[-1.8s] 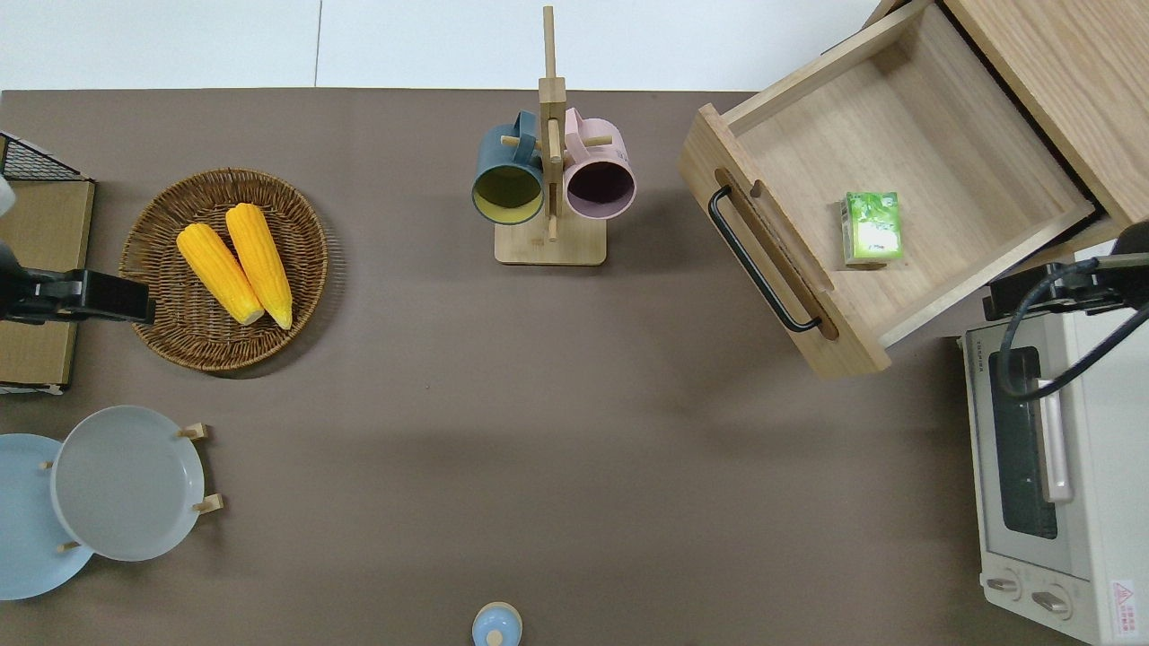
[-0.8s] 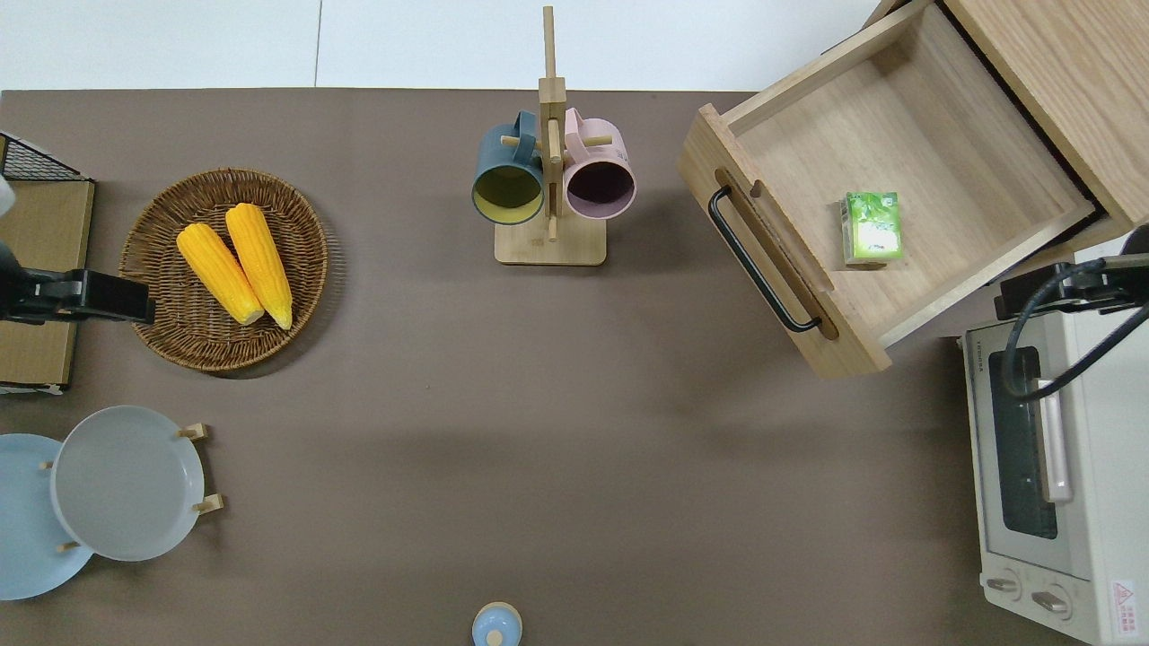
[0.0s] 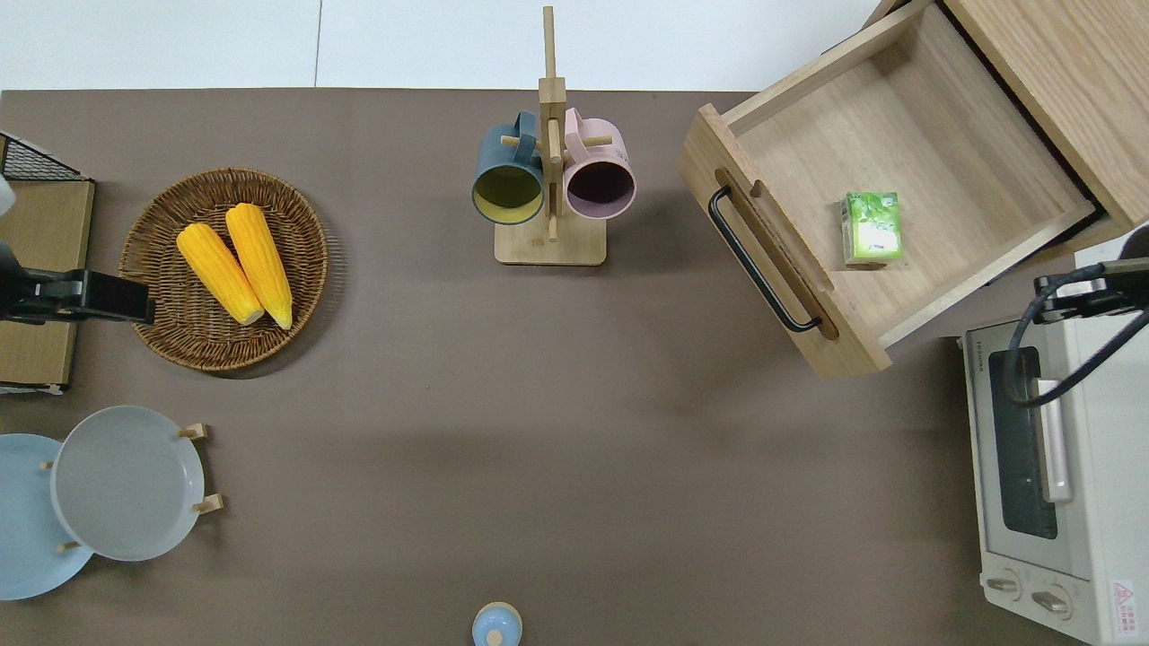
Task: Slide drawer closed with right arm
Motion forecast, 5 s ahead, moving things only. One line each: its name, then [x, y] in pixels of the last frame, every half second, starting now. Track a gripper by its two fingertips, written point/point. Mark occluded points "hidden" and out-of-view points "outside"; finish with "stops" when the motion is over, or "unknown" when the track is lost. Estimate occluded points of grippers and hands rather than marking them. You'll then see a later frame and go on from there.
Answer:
wooden drawer with black handle: [883, 190] [883, 190] [883, 190] [883, 190] [883, 190] [883, 190] [883, 190] [885, 189] [899, 180] [919, 168] [954, 147]
right gripper: [1038, 285]/[1036, 314] [1006, 298]/[1005, 328] [967, 307]/[967, 338] [880, 291]/[885, 318] [794, 276]/[802, 297] [741, 258]/[752, 276] [755, 245]/[765, 263] [765, 236]/[776, 254] [785, 222]/[796, 240] [810, 204]/[821, 222] [847, 186]/[858, 204]

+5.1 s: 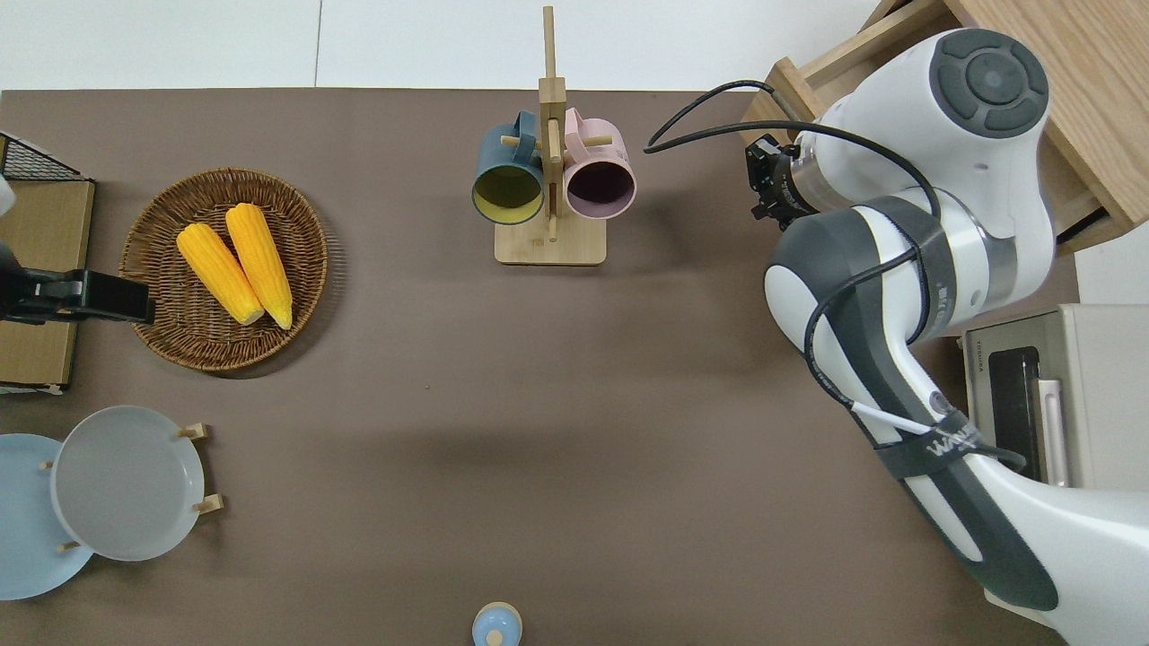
wooden drawer with black handle: [959, 144] [999, 118] [1023, 104] [1062, 80] [1074, 73] [1079, 70] [1084, 66] [1086, 65] stops
right gripper: [853, 183]/[864, 201] [896, 162]/[907, 180] [922, 152]/[933, 170] [970, 136]/[981, 154] [986, 134]/[997, 152] [994, 135]/[1005, 153] [1002, 136]/[1012, 154] [1003, 138]/[1014, 156] [1010, 141]/[1021, 159] [1017, 145]/[1027, 163] [1021, 148]/[1032, 165]

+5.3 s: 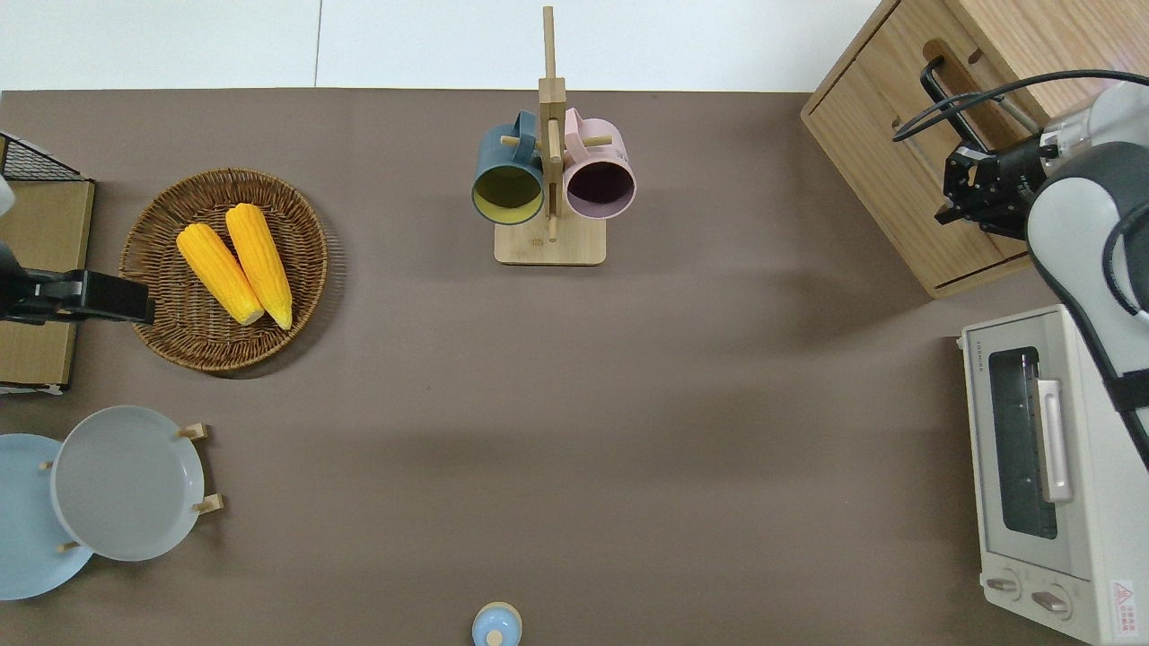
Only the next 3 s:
right gripper: [1023, 149]/[1034, 167] [1003, 154]/[1014, 172] [963, 202]/[974, 220] [993, 256]/[1000, 278] [1010, 288]/[1013, 313] [1012, 294]/[1011, 319] [1000, 291]/[998, 316]

